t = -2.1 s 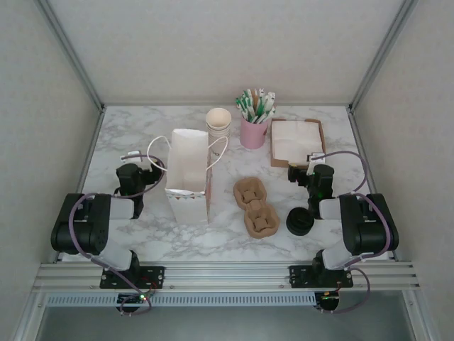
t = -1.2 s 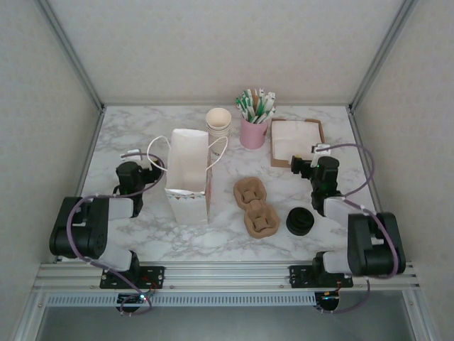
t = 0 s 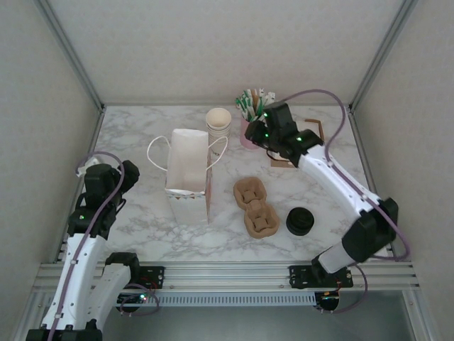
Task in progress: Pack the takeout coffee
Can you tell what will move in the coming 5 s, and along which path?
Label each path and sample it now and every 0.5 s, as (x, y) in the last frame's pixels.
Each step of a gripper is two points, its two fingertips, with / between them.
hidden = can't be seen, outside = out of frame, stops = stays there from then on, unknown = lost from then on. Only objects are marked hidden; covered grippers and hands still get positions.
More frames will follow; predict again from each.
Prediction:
black paper coffee cup: (219, 123) (218, 123) (218, 123) (218, 123) (217, 116) (221, 132) (230, 172) (240, 212) (230, 223) (230, 230) (231, 232)
robot's left gripper: (110, 182)/(128, 166) (118, 183)/(134, 170) (119, 184)/(134, 172) (118, 184)/(134, 172) (116, 186)/(132, 173) (113, 188)/(129, 174) (117, 189)/(132, 176) (117, 191)/(132, 177) (116, 194)/(132, 180) stops
robot's right gripper: (250, 132)/(259, 136) (231, 123)/(237, 127) (228, 119)/(231, 121) (229, 119)/(231, 121) (231, 118)/(231, 119) (234, 89)/(234, 89) (280, 134)/(280, 134) (256, 203)/(256, 202) (241, 216)/(242, 216) (238, 221)/(244, 220) (259, 198)/(281, 202)

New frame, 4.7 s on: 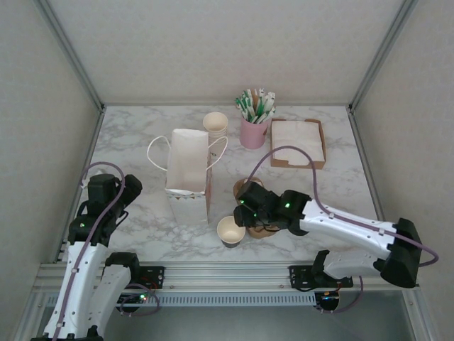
black plastic lid: (300, 220) (300, 220) (300, 220) (300, 220) (300, 220) (301, 212) (254, 215) (238, 224) (230, 230) stops
robot's right gripper: (239, 216)/(250, 215) (291, 206)/(315, 217) (292, 213)/(314, 225) (291, 212)/(313, 223) (293, 214)/(310, 223) (295, 202)/(313, 210) (242, 217)/(261, 210) (227, 233)/(244, 221) stops

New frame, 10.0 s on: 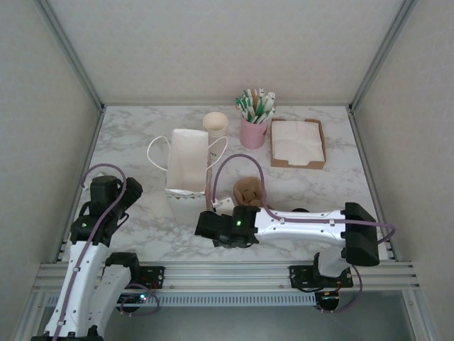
brown cardboard cup carrier: (256, 207) (256, 207) (256, 207) (256, 207) (256, 207) (256, 207) (256, 207) (256, 207) (256, 206) (257, 205) (255, 189)
robot's left gripper: (115, 199)/(132, 184) (115, 199)/(132, 184) (115, 199)/(132, 184) (115, 199)/(132, 185) (120, 194)/(137, 181) (120, 193)/(137, 181) (120, 192)/(137, 180) (120, 191)/(136, 179) (121, 194)/(137, 181) (123, 196)/(138, 184) (133, 203)/(146, 191)
robot's right gripper: (219, 233)/(237, 226) (217, 230)/(238, 223) (216, 228)/(238, 221) (230, 212)/(250, 207) (253, 209)/(267, 205) (249, 208)/(262, 202) (250, 207)/(261, 202) (250, 206)/(260, 202) (250, 206)/(260, 202) (251, 206)/(260, 202) (253, 197)/(262, 193)

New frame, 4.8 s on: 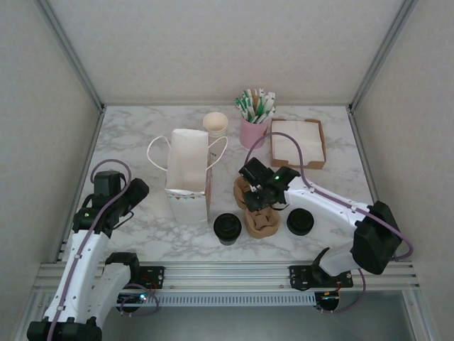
brown cardboard cup carrier: (257, 204) (254, 172) (251, 140) (237, 124) (204, 128) (196, 142) (196, 153) (197, 159) (197, 162) (198, 166) (199, 169)
white paper bag: (189, 177) (189, 177) (189, 177) (191, 177) (196, 178) (197, 178) stops
robot's left gripper: (127, 199)/(141, 187) (141, 207)/(154, 197) (151, 215)/(161, 207) (158, 217)/(168, 209) (168, 214)/(177, 207) (164, 213)/(175, 206) (140, 191)/(155, 183) (136, 192)/(152, 183) (136, 191)/(151, 182) (133, 188)/(149, 179) (132, 187)/(149, 178)
robot's right gripper: (252, 203)/(260, 200) (256, 180)/(266, 178) (260, 142)/(271, 142) (228, 115)/(240, 113) (199, 124)/(210, 123) (191, 141)/(202, 139) (192, 151)/(203, 149) (190, 157)/(200, 156) (192, 161)/(202, 159) (193, 165)/(202, 163) (195, 168)/(204, 166)

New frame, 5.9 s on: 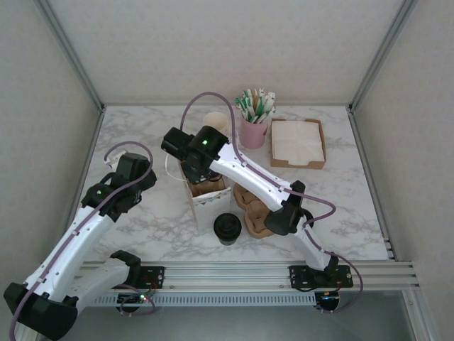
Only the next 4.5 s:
brown cardboard cup carrier: (202, 172) (203, 171) (204, 170) (201, 160) (199, 155) (197, 151) (196, 149) (196, 146) stops
robot's left gripper: (129, 179)/(145, 171) (127, 173)/(143, 164) (126, 164)/(147, 155) (124, 124)/(154, 119) (160, 119)/(180, 124) (170, 124)/(186, 128) (179, 126)/(190, 128) (182, 125)/(188, 125) stops
robot's right gripper: (200, 176)/(208, 173) (198, 179)/(206, 175) (200, 174)/(209, 170) (197, 159)/(207, 156) (196, 155)/(206, 151) (194, 154)/(204, 150) (190, 152)/(200, 148) (190, 149)/(204, 144) (189, 150)/(205, 144) (191, 148)/(207, 140)

